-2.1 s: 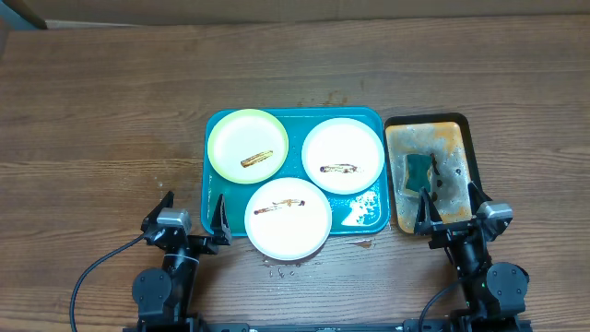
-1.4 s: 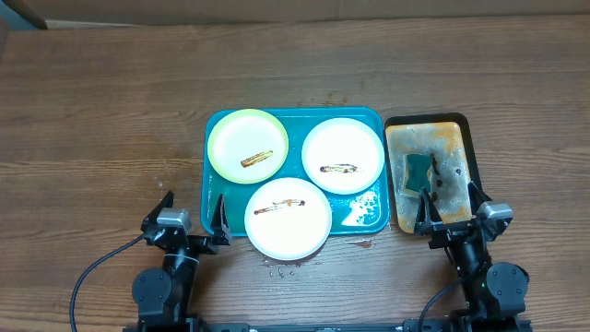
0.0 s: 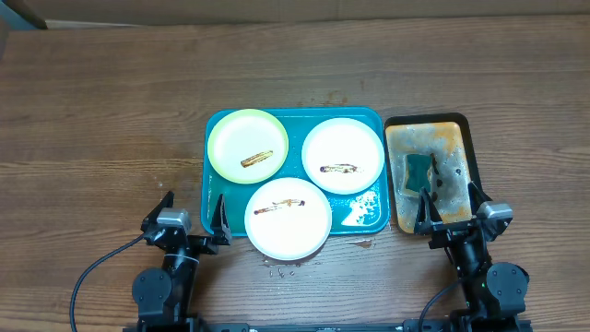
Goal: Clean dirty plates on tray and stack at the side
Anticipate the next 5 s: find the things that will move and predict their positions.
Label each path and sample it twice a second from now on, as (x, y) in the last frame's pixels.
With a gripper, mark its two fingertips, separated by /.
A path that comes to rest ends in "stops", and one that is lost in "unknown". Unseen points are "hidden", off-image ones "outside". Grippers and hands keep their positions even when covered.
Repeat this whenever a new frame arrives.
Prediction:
robot's left gripper: (174, 193)/(221, 196) (175, 203)/(220, 202) (168, 214)/(216, 206) (177, 202)/(223, 190) (176, 139)/(221, 135) (191, 113)/(227, 118) (224, 190)/(245, 183) (231, 227)/(259, 216) (227, 246)/(259, 233) (242, 249)/(263, 238) (255, 249)/(255, 249)
robot's right gripper: (420, 192)/(467, 185) (421, 192)/(464, 189) (424, 191)/(468, 196) (418, 168)/(465, 177) (413, 169)/(459, 178) (413, 169)/(459, 178) (413, 169)/(459, 178) (413, 172)/(459, 181) stops

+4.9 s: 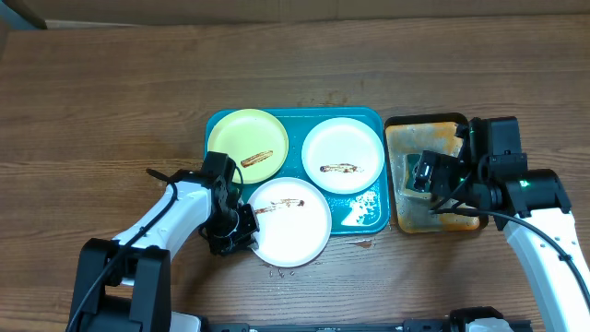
white plate with brown smear: (289, 222) (289, 203) (284, 212) stops
green and yellow sponge: (418, 174) (418, 174) (418, 174) (418, 176) (418, 178) (419, 180) (423, 184) (427, 187) stops
robot's left gripper: (253, 249)/(255, 248) (248, 216)/(248, 216) (242, 212)/(242, 212) stops
robot's right gripper: (413, 174)/(459, 183) (413, 175)/(459, 184) (413, 174)/(459, 184) (411, 167)/(453, 175) (408, 172)/(437, 176) (419, 184)/(422, 184) (415, 175)/(441, 181) (414, 177)/(436, 182) (424, 193)/(425, 193) (425, 169)/(426, 169) (420, 188)/(421, 188)

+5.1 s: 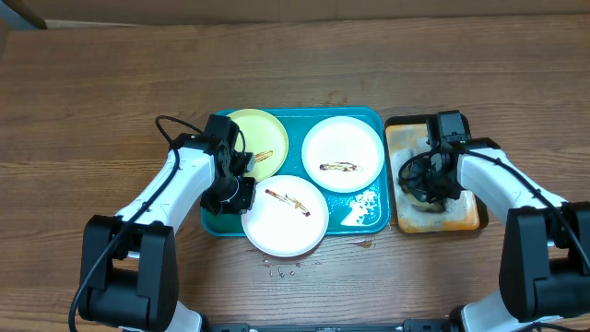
white plate with brown smear: (285, 216) (287, 218) (289, 221) (291, 223) (292, 223) (292, 222) (292, 223) (293, 225) (297, 228) (296, 227) (296, 221)
green and yellow sponge: (424, 189) (391, 184) (358, 179) (325, 174) (306, 182) (287, 191) (277, 198) (280, 204) (315, 205) (315, 211) (309, 213)
robot's left gripper: (243, 211)/(244, 212) (238, 215)/(247, 216) (242, 221)/(253, 219) (250, 228)/(251, 228) (252, 227)/(252, 227) stops
robot's right gripper: (421, 189)/(422, 189) (420, 160)/(421, 160) (365, 168)/(366, 168) (323, 176)/(324, 176) (283, 197)/(284, 196) (276, 203)/(276, 202) (273, 202)/(274, 202) (283, 210)/(283, 210) (314, 210)/(315, 210) (325, 221)/(326, 221) (306, 221)/(307, 220)

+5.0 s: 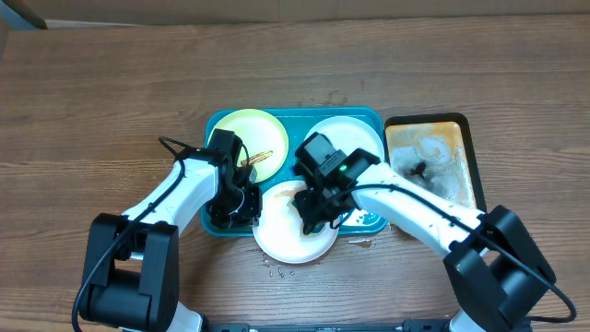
white plate with brown smear: (296, 221) (296, 220) (296, 218) (296, 219) (296, 216) (295, 218) (286, 212) (273, 193) (274, 189) (289, 205) (303, 221)
green and yellow sponge: (309, 213) (311, 206) (313, 198) (301, 205) (314, 192) (307, 193) (354, 181) (411, 164) (427, 167) stops
robot's left gripper: (255, 225)/(255, 225) (255, 225)/(255, 225) (255, 225)/(255, 224) (255, 225)/(255, 225) (255, 224)/(255, 224) (255, 225)/(255, 225) (241, 216)/(241, 216) (227, 195)/(227, 195) (223, 186)/(223, 186) (258, 213)/(258, 213) (264, 231)/(264, 231)
robot's right gripper: (306, 221)/(307, 220) (311, 226)/(311, 226) (312, 200)/(314, 199) (298, 213)/(301, 212) (313, 194)/(316, 193) (292, 212)/(292, 211) (347, 168)/(348, 168) (424, 163)/(426, 163) (429, 165)/(431, 166) stops

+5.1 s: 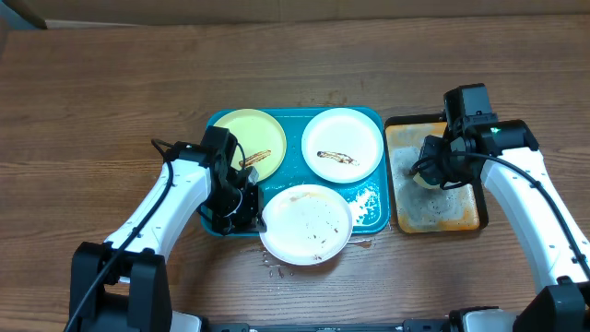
white plate with brown smear: (306, 224) (285, 201) (279, 191) (288, 196) (290, 198) (267, 182) (252, 165) (276, 170) (302, 179) (310, 184) (307, 185)
green and yellow sponge: (428, 171) (428, 171) (423, 170) (414, 167) (405, 167) (407, 167) (418, 169) (414, 168) (363, 169) (312, 181) (315, 186)
robot's left gripper: (263, 231)/(263, 231) (247, 207)/(247, 207) (227, 189)/(227, 189) (246, 194)/(246, 194) (262, 201)/(262, 201) (218, 195)/(218, 195) (205, 163)/(205, 163) (239, 163)/(239, 163) (264, 174)/(264, 174) (269, 176)/(269, 176) (263, 176)/(264, 176)
robot's right gripper: (430, 169)/(432, 169) (430, 169)/(432, 170) (430, 169)/(432, 170) (401, 167)/(402, 167) (399, 168)/(400, 168) (401, 170)/(402, 170) (419, 171)/(420, 171) (419, 171)/(420, 171) (357, 166)/(358, 166) (305, 187)/(305, 186) (316, 193)/(317, 193)

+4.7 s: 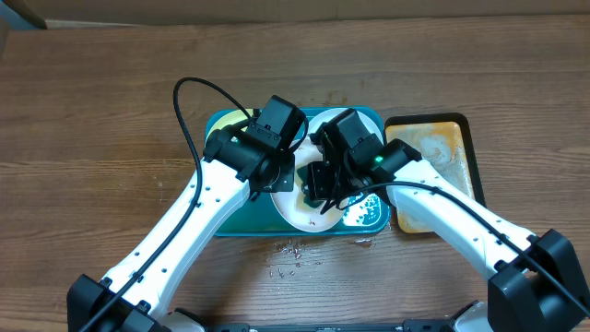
white plate with brown smear: (309, 186) (305, 184) (301, 204) (296, 204) (294, 205) (292, 205) (291, 204) (292, 204) (292, 205) (287, 207) (275, 196)
green and yellow sponge: (310, 185) (319, 186) (307, 198) (301, 205) (296, 206) (294, 208) (306, 208) (319, 202) (329, 195) (374, 180) (433, 181)
robot's left gripper: (268, 177)/(269, 177) (262, 178)/(262, 178) (258, 199)/(258, 199) (253, 203)/(253, 203) (251, 205)/(251, 205) (248, 206)/(249, 206) (247, 207)/(247, 207) (248, 208)/(248, 208) (248, 210)/(248, 210) (247, 210)/(247, 210) (228, 175)/(228, 175)
robot's right gripper: (306, 192)/(307, 191) (317, 192)/(318, 192) (307, 203)/(308, 203) (300, 212)/(301, 212) (295, 213)/(296, 213) (293, 216)/(293, 216) (306, 213)/(307, 213) (323, 200)/(324, 200) (332, 188)/(333, 188) (387, 175)/(388, 176) (448, 178)/(449, 178)

